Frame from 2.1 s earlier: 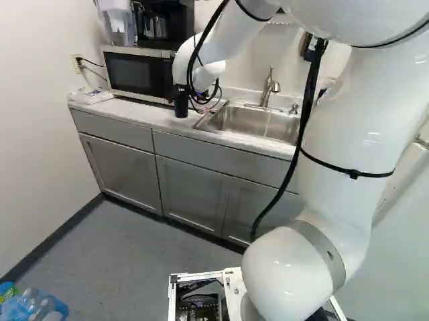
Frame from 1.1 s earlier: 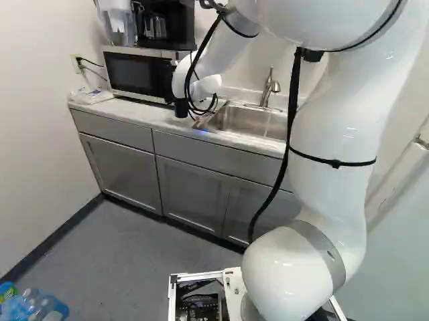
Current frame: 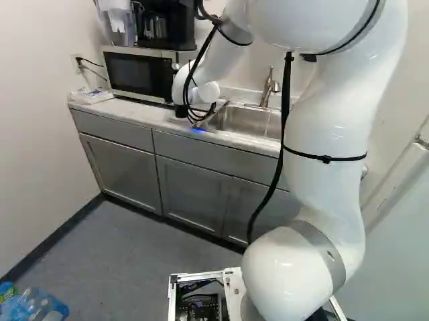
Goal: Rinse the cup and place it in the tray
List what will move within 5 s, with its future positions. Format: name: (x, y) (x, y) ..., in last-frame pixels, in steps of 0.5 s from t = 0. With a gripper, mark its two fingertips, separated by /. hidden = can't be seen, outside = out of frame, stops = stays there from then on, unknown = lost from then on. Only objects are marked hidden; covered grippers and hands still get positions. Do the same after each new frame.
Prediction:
black cup: (181, 106) (181, 106) (181, 106) (181, 106) (183, 104) (189, 99) (198, 92) (207, 90) (216, 90) (225, 90) (233, 92)
robot gripper: (171, 102)/(192, 104) (171, 103)/(192, 106) (172, 104)/(191, 106) (173, 104)/(189, 106) (177, 102)/(191, 104) (182, 97)/(197, 100) (191, 90)/(205, 93) (200, 88)/(214, 91) (209, 88)/(223, 91) (218, 88)/(232, 90) (227, 90)/(241, 93)

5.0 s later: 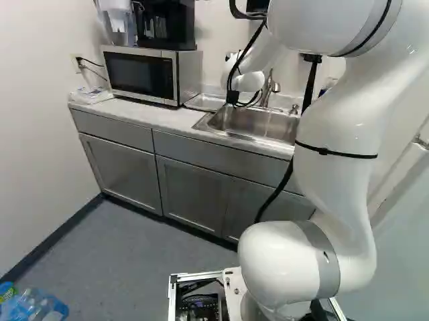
black cup: (233, 92) (242, 101) (247, 108) (250, 111) (250, 113) (251, 117) (251, 120) (252, 119) (252, 119) (259, 120) (266, 122)
robot gripper: (227, 90)/(241, 93) (235, 98)/(249, 100) (241, 105)/(255, 108) (243, 108)/(257, 111) (243, 110)/(258, 112) (244, 114)/(258, 117) (245, 116)/(259, 119) (245, 116)/(259, 119) (245, 116)/(259, 119) (252, 118)/(266, 120) (259, 119)/(273, 122)

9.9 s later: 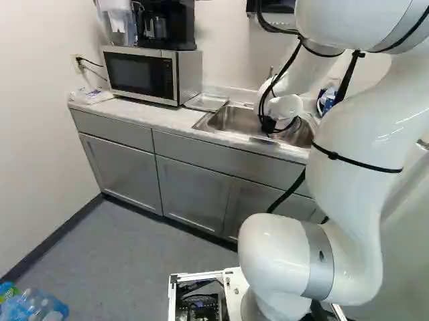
black cup: (269, 122) (269, 122) (269, 122) (269, 122) (269, 122) (269, 122) (268, 122) (266, 121) (264, 121) (257, 118) (248, 113)
robot gripper: (262, 119)/(276, 122) (262, 119)/(276, 122) (262, 119)/(276, 122) (262, 119)/(276, 122) (262, 119)/(276, 122) (262, 119)/(276, 122) (262, 119)/(276, 122) (259, 119)/(273, 121) (257, 118)/(271, 121) (250, 115)/(265, 118) (241, 111)/(255, 113)

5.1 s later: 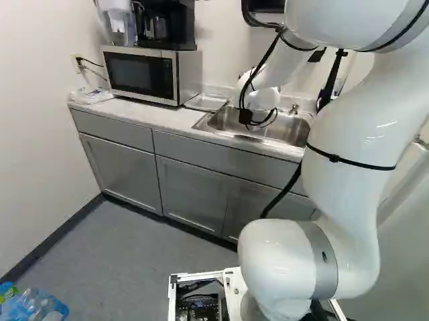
black cup: (246, 112) (242, 105) (241, 100) (241, 96) (242, 94) (241, 94) (240, 93) (239, 92) stops
robot gripper: (239, 110)/(253, 112) (235, 103)/(249, 105) (234, 97)/(248, 100) (235, 93)/(249, 96) (235, 91)/(249, 94) (235, 90)/(248, 95) (235, 88)/(246, 96) (236, 85)/(245, 97) (237, 84)/(243, 97) (237, 83)/(241, 97) (238, 82)/(238, 96)

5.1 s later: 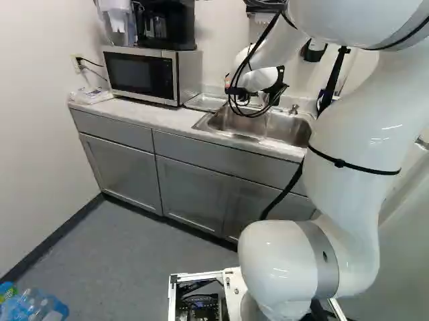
robot gripper: (239, 82)/(237, 96) (241, 82)/(235, 95) (241, 82)/(235, 94) (241, 82)/(235, 94) (240, 82)/(236, 96) (238, 83)/(239, 97) (237, 83)/(241, 97) (237, 84)/(243, 97) (236, 86)/(246, 97) (235, 89)/(247, 96) (235, 91)/(249, 95)

